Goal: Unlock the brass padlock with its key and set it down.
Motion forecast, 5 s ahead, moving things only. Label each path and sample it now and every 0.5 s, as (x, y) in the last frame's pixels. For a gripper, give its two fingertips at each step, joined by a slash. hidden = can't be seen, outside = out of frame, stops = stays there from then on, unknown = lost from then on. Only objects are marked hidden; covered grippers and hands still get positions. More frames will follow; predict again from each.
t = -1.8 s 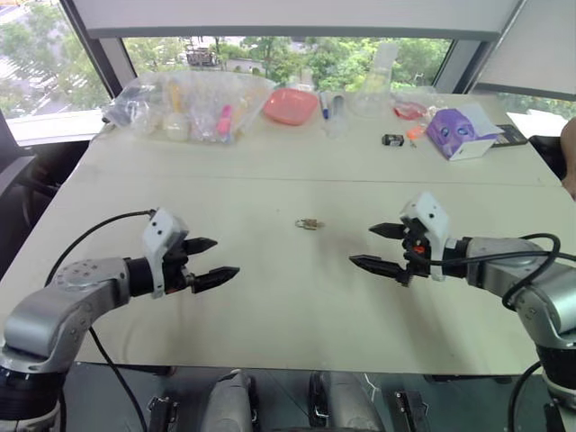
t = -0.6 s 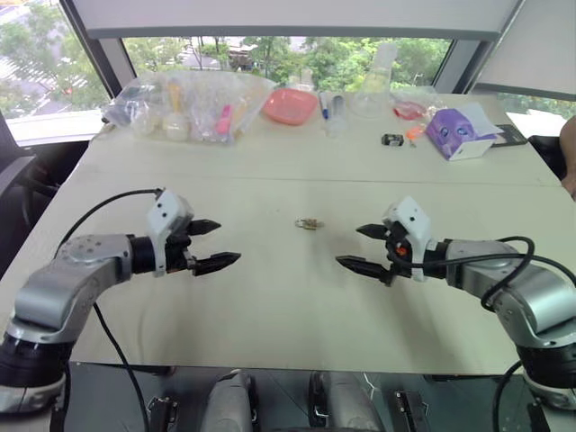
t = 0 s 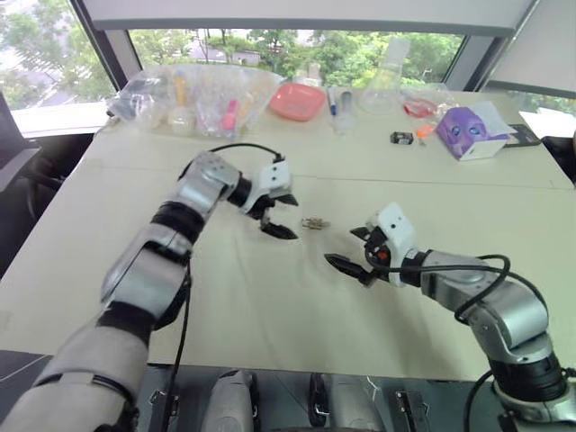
brass padlock: (313, 223) (312, 223) (304, 215) (296, 207) (298, 212) (300, 216) (301, 219) (303, 218) (308, 207) (301, 197) (304, 206)
small metal key: (326, 224) (325, 224) (316, 216) (310, 207) (313, 212) (316, 216) (316, 219) (318, 218) (325, 207) (318, 198) (320, 206)
left gripper: (299, 204)/(299, 238) (318, 213)/(320, 247) (310, 208)/(309, 230) (302, 201)/(300, 215) (305, 205)/(303, 220) (308, 209)/(306, 226) (308, 211)/(307, 228) (311, 210)/(310, 227) (316, 198)/(314, 216) (309, 188)/(308, 206) (312, 197)/(310, 214)
right gripper: (349, 231)/(324, 256) (361, 229)/(329, 249) (352, 221)/(324, 235) (344, 210)/(321, 216) (334, 212)/(320, 214) (324, 214)/(319, 212) (322, 215)/(314, 216) (320, 217)/(314, 217) (323, 214)/(320, 212) stops

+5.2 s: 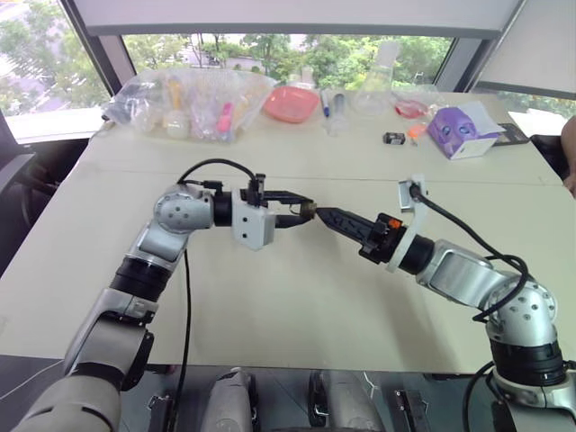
brass padlock: (305, 210) (306, 210) (304, 209) (303, 210) (298, 194) (300, 199) (307, 204) (306, 202) (306, 201) (310, 201) (312, 203)
small metal key: (320, 210) (321, 209) (320, 209) (318, 213) (313, 195) (316, 199) (321, 205) (320, 203) (320, 203) (325, 202) hidden
left gripper: (313, 201)/(311, 218) (313, 200)/(311, 218) (312, 199)/(311, 217) (310, 200)/(307, 217) (304, 185)/(302, 202) (307, 189)/(305, 206) (314, 195)/(311, 211) (313, 192)/(309, 209) (312, 192)/(308, 208) (317, 192)/(311, 211) (320, 196)/(314, 215)
right gripper: (319, 212)/(316, 210) (320, 213)/(318, 212) (318, 212)/(315, 210) (322, 195)/(320, 191) (327, 200)/(324, 197) (320, 202)/(317, 199) (320, 206)/(318, 204) (321, 202)/(318, 200) (327, 198)/(321, 196) (327, 201)/(304, 205) (320, 202)/(307, 205)

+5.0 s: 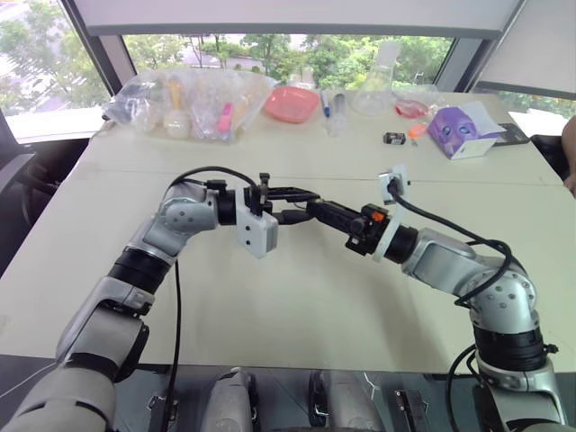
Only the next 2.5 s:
left gripper: (320, 196)/(314, 215) (301, 165)/(302, 216) (282, 154)/(300, 193) (287, 160)/(305, 198) (280, 163)/(298, 199) (257, 199)/(274, 230)
right gripper: (320, 202)/(307, 205) (322, 201)/(311, 204) (323, 194)/(312, 197) (317, 197)/(305, 201) (317, 201)/(306, 204) (325, 195)/(317, 198)

